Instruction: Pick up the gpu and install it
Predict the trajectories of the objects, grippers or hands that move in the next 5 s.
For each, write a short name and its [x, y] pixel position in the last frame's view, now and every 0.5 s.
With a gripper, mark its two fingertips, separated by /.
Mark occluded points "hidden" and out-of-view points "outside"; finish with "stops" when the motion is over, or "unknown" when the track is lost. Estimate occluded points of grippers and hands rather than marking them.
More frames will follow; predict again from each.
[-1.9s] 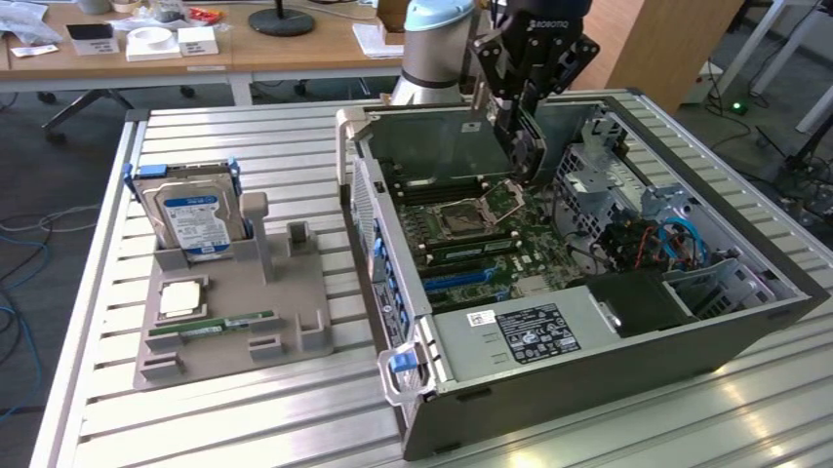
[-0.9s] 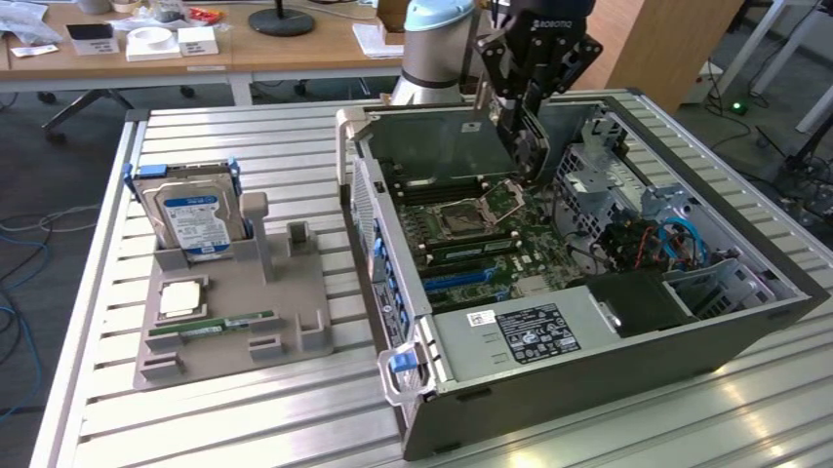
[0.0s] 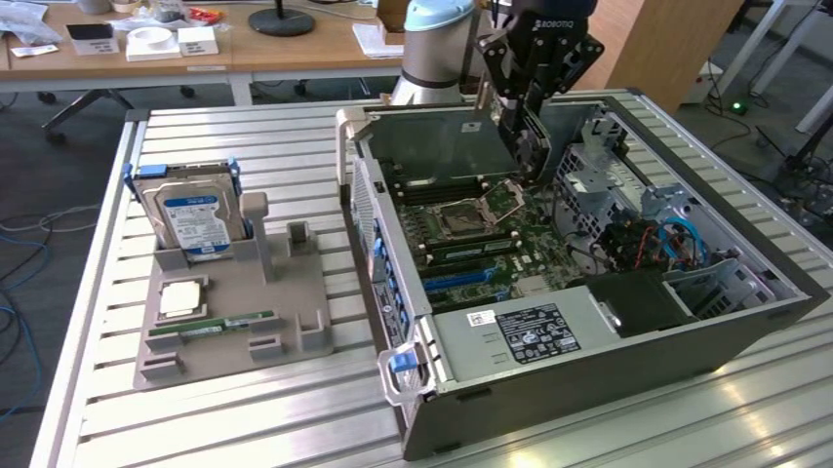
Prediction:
graphics card: [519, 131] [525, 130] [531, 130] [536, 129] [536, 129] [538, 129] [540, 129] [547, 128] [553, 128] [557, 128] [560, 129]
gripper: [524, 124]/[510, 125] [531, 124]/[518, 125] [540, 123]/[527, 124] [541, 123]/[528, 124] [541, 123]/[528, 124] [541, 123]/[528, 124] [546, 123]/[533, 124] [554, 122]/[541, 123] [561, 121]/[548, 122] stops

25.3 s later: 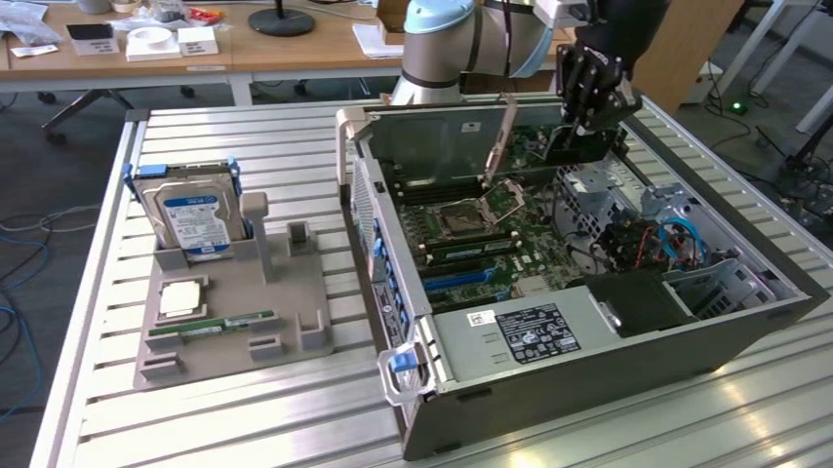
graphics card: [554, 146] [549, 147] [544, 150] [539, 153] [539, 158] [539, 164] [539, 169] [538, 174] stops
gripper: [564, 137]/[570, 145] [558, 138]/[564, 147] [553, 141]/[559, 149] [549, 144]/[555, 153] [547, 149]/[553, 158] [549, 156]/[555, 165] [548, 161]/[554, 170] [546, 166]/[552, 175] stops

